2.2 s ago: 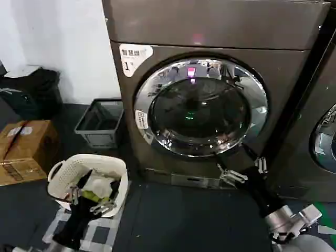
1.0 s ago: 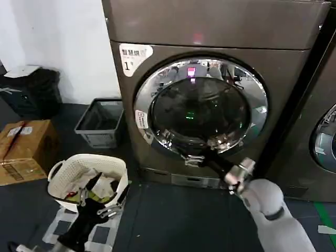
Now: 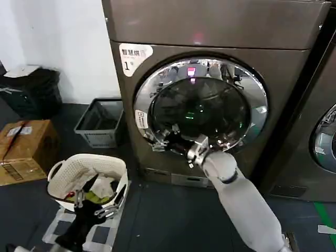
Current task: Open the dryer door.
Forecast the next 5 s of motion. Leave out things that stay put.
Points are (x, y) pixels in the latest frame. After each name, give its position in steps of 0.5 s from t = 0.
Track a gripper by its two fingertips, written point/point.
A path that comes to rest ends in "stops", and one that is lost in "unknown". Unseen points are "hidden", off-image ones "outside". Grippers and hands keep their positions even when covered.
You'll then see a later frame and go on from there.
round chrome-rimmed glass dryer door: (201, 108) (201, 108) (201, 108) (201, 108) (200, 112) (199, 115) (199, 122) (200, 129) (203, 134) (205, 140) (208, 143)
robot's left gripper: (100, 175)/(123, 183) (100, 175)/(122, 183) (100, 175)/(123, 183) (99, 175)/(122, 183) (94, 174)/(117, 181) (79, 167)/(101, 173) (73, 155)/(93, 159) (82, 145)/(100, 150) (92, 138)/(109, 144) (108, 133)/(123, 140) (132, 138)/(145, 148)
robot's right gripper: (142, 130)/(155, 118) (138, 129)/(151, 118) (135, 130)/(148, 118) (132, 129)/(144, 119) (129, 141)/(141, 128) (135, 155)/(144, 140) (142, 174)/(148, 155) (153, 188)/(156, 166) (164, 206)/(162, 180) (175, 219)/(171, 192) (188, 232)/(182, 202)

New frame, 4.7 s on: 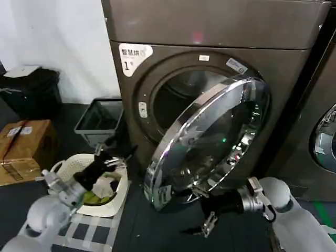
round chrome-rimmed glass dryer door: (207, 142) (208, 144) (213, 149) (223, 156) (232, 164) (246, 170) (267, 174) (288, 177) (304, 177) (317, 173) (323, 167)
robot's left gripper: (117, 133)/(132, 142) (141, 141)/(154, 152) (156, 146)/(168, 159) (167, 152)/(179, 167) (180, 162)/(192, 180) (197, 173)/(208, 195) (214, 180)/(226, 204) (241, 184)/(253, 210) (267, 192)/(280, 220) (291, 187)/(306, 214) (313, 180)/(332, 207)
robot's right gripper: (180, 224)/(175, 196) (193, 236)/(187, 205) (206, 228)/(202, 199) (224, 209)/(223, 184) (259, 190)/(264, 169) (323, 176)/outside outside outside outside stops

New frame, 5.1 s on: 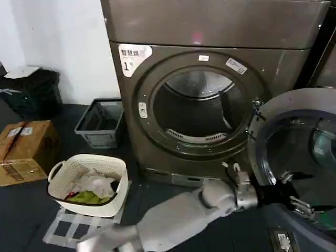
round chrome-rimmed glass dryer door: (324, 166) (324, 160) (324, 155) (323, 153) stops
robot's left gripper: (318, 179)/outside (308, 172)/(326, 195) (290, 162)/(305, 182) (283, 158)/(298, 176) (285, 156)/(301, 175) (306, 153)/(324, 176) (300, 146)/(318, 171) (257, 154)/(268, 178) (206, 155)/(213, 177) (151, 153)/(156, 171) (115, 161)/(119, 178)

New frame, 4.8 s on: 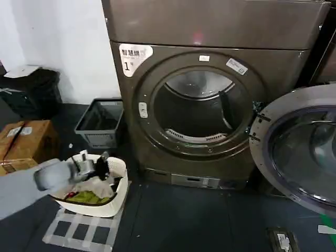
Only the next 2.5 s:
robot's left gripper: (126, 157)/(131, 174) (99, 166)/(103, 183) (84, 178)/(88, 196) (73, 176)/(77, 193) (70, 175)/(76, 192) (70, 174)/(75, 191)

